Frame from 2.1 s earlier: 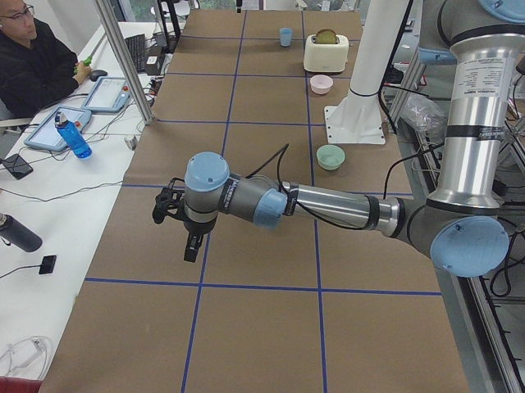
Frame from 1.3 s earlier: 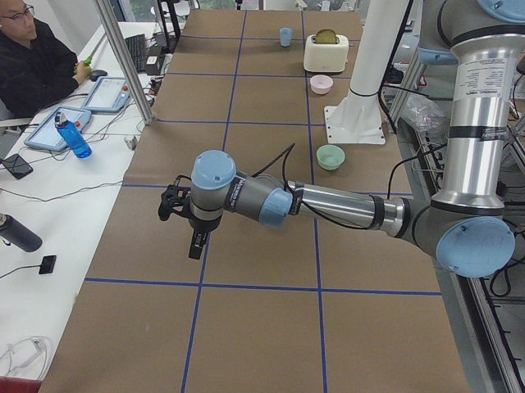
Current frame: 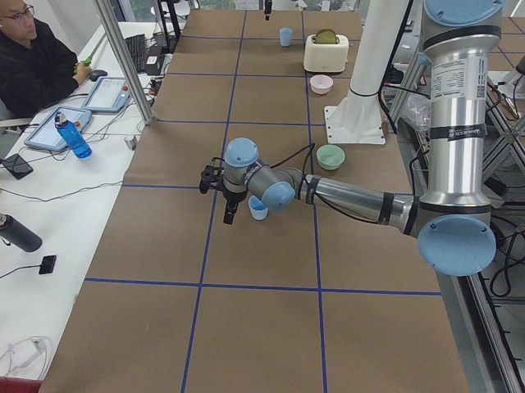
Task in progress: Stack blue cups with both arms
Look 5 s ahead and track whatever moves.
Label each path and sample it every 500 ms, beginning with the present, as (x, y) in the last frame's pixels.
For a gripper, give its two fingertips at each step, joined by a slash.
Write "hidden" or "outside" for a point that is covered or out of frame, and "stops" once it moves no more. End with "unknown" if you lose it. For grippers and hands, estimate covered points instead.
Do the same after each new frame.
light blue cup: (258, 208) (258, 208) (258, 208) (259, 206) (260, 204) (261, 201) (257, 177) (251, 144) (247, 129) (243, 120) (241, 116)
robot's left gripper: (228, 222)/(235, 199) (248, 224)/(254, 203) (256, 222)/(262, 202) (256, 223)/(261, 205) (256, 218)/(258, 211) (258, 212)/(259, 211) (256, 182)/(256, 182) (248, 148)/(248, 147) (245, 133)/(245, 133) (242, 126)/(242, 126) (241, 124)/(241, 124)
robot's right gripper: (268, 21)/(267, 15) (276, 22)/(275, 17) (279, 23)/(277, 17) (279, 23)/(277, 17) (279, 23)/(277, 17) (280, 24)/(279, 18) (282, 26)/(281, 21) (284, 29)/(283, 23) (286, 32)/(284, 26) (287, 33)/(285, 28) (285, 34)/(284, 32)

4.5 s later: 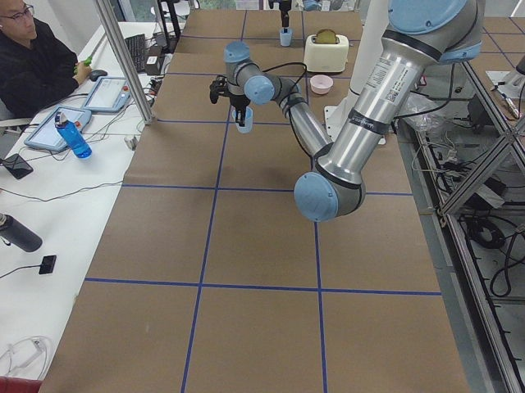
light blue cup: (244, 120) (241, 116) (239, 112) (242, 108) (246, 112) (251, 115) (255, 116) stops
light blue cup: (285, 37) (284, 37) (282, 37) (271, 33) (253, 25) (241, 19) (238, 18) (237, 19) (235, 20) (230, 21) (231, 43)
robot's left gripper: (242, 126)/(242, 126) (241, 124)/(241, 124) (238, 118)/(238, 118) (241, 113)/(241, 113) (244, 118)/(245, 117) (250, 120)/(251, 119) (254, 120)/(254, 120) (255, 121)/(255, 120) (253, 125)/(256, 114) (241, 119)/(246, 103) (211, 130)/(218, 112)
robot's right gripper: (287, 33)/(285, 28) (285, 34)/(284, 32) (281, 34)/(281, 34) (272, 30)/(272, 30) (252, 21)/(252, 21) (240, 15)/(240, 15) (238, 15)/(238, 15) (238, 16)/(238, 15) (237, 15)/(237, 15) (230, 16)/(230, 16) (230, 36)/(230, 36)

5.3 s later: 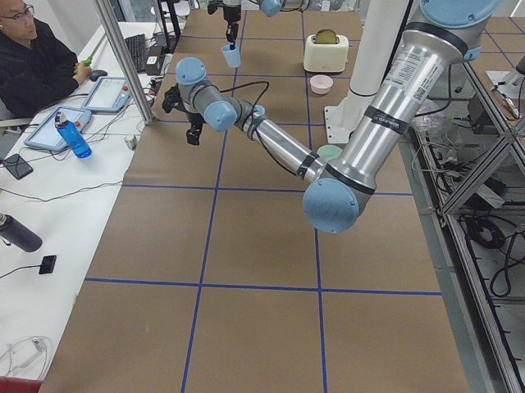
light blue cup: (232, 56) (237, 72) (241, 89) (245, 98) (247, 100) (249, 102) (252, 102) stops
robot's left gripper: (197, 144)/(206, 125) (183, 178)/(195, 157) (178, 195)/(191, 173) (176, 199)/(189, 176) stops
robot's right gripper: (233, 50)/(233, 50) (240, 73)/(241, 72) (243, 86)/(243, 86) (247, 94)/(247, 93) (249, 95)/(249, 95) (251, 96)/(251, 96) (253, 96)/(253, 96) stops

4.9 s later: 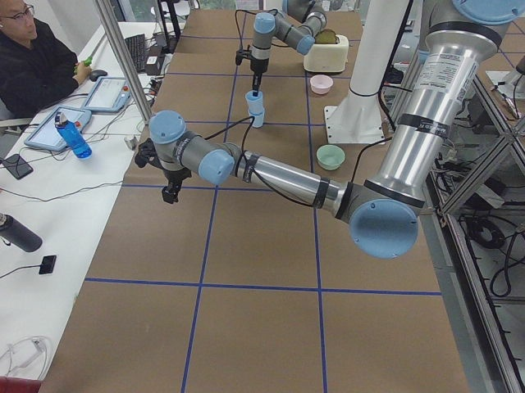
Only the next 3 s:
light blue cup: (255, 102) (255, 106) (256, 110) stops
robot's left gripper: (175, 200)/(188, 178) (175, 200)/(188, 178) (175, 202)/(188, 180) (177, 208)/(191, 185) (182, 227)/(196, 203) (191, 243)/(205, 217) (194, 247)/(208, 221)
robot's right gripper: (255, 97)/(256, 96) (255, 99)/(257, 92) (243, 80)/(244, 70) (229, 40)/(229, 32) (235, 11)/(234, 5) (244, 3)/outside (247, 3)/outside

